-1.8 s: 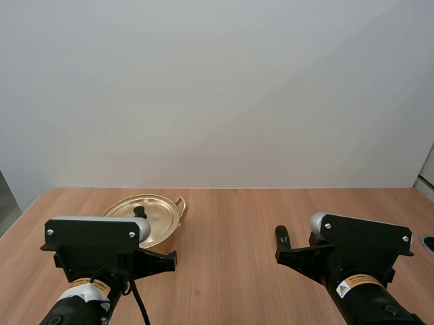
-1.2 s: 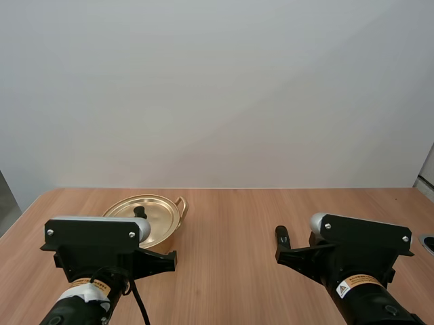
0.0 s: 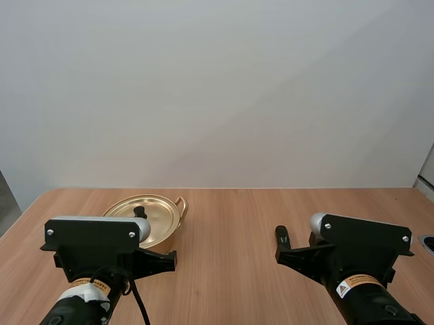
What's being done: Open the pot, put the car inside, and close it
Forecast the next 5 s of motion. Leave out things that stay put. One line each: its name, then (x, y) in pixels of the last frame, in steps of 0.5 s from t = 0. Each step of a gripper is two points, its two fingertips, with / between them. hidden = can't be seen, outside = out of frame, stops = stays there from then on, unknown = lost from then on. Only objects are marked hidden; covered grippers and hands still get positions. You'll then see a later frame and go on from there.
gold pot lid with black knob: (139, 221) (139, 221) (139, 221) (139, 221) (139, 221) (139, 221) (139, 221) (139, 221) (141, 204) (147, 159) (136, 75)
robot's left gripper: (137, 227)/(137, 227) (130, 210)/(130, 210) (102, 141)/(102, 141) (103, 128)/(103, 128) (120, 125)/(120, 125) (129, 168)/(129, 168) (122, 190)/(149, 196) (123, 204)/(151, 210) (129, 208)/(146, 212) (136, 188)/(148, 190) (122, 60)/(139, 63)
robot's right gripper: (316, 236)/(316, 236) (323, 219)/(323, 219) (343, 152)/(343, 152) (372, 118)/(372, 118) (358, 171)/(358, 171) (358, 171)/(358, 171) (357, 173)/(357, 173) (357, 174)/(357, 174) (357, 174)/(357, 174) (356, 176)/(356, 176) (328, 163)/(328, 163)

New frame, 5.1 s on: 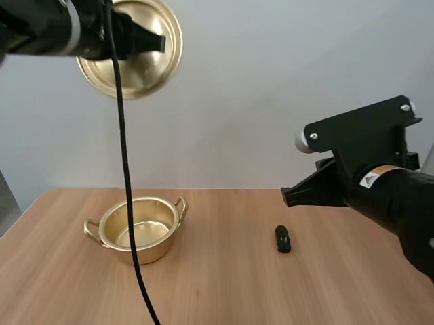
black toy car: (283, 239) (283, 239) (283, 239) (283, 239) (283, 239) (265, 203) (177, 165) (135, 204) (137, 215) (138, 227) (139, 232)
robot's left gripper: (109, 18)/(128, 22) outside outside outside outside outside outside outside outside outside outside
robot's right gripper: (318, 166)/(318, 166) (301, 185)/(301, 185) (281, 214)/(300, 207) (269, 225)/(294, 220) (273, 237)/(288, 233) (254, 200)/(266, 196) (167, 161)/(180, 154) (125, 203)/(135, 191) (129, 223)/(137, 211) (129, 235)/(144, 211) (120, 202)/(138, 177)

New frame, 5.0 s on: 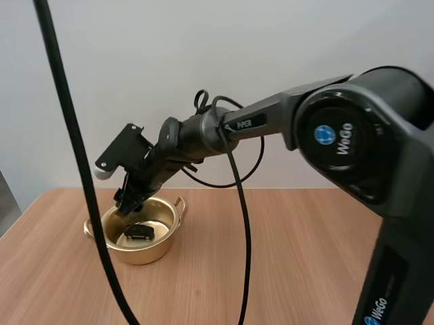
gold pot lid with black knob: hidden hidden hidden hidden (140, 198) (144, 216) (141, 224) stops
robot's left gripper: outside outside outside (108, 73)/(126, 78) (133, 183)/(145, 186) (137, 204)/(148, 207) (130, 217)/(144, 220) (126, 154)/(157, 160) (109, 138)/(148, 144) (115, 193)/(142, 195) (130, 203)/(130, 203)
robot's right gripper: (120, 202)/(138, 177) (187, 112)/(214, 93) (287, 59)/(287, 59) (322, 48)/(322, 48) (350, 56)/(350, 56) (349, 56)/(349, 56) (349, 56)/(349, 56) (341, 64)/(341, 64) (323, 107)/(323, 107) (308, 172)/(308, 172) (303, 217)/(303, 217)

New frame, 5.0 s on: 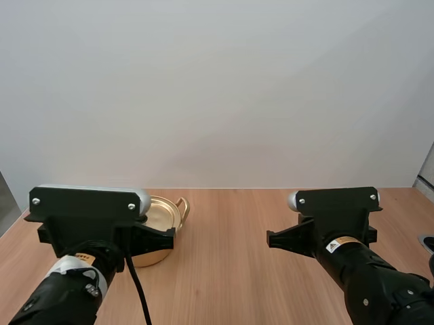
robot's left gripper: (130, 203)/(130, 203) (141, 216)/(141, 216) (139, 215)/(139, 215) (123, 211)/(123, 211) (129, 225)/(129, 225) stops
robot's right gripper: (303, 217)/(303, 217) (303, 217)/(303, 217) (303, 217)/(303, 217) (303, 218)/(303, 218) (303, 218)/(303, 218) (303, 218)/(303, 218) (309, 200)/(309, 200) (318, 186)/(318, 186) (308, 236)/(308, 236) stops

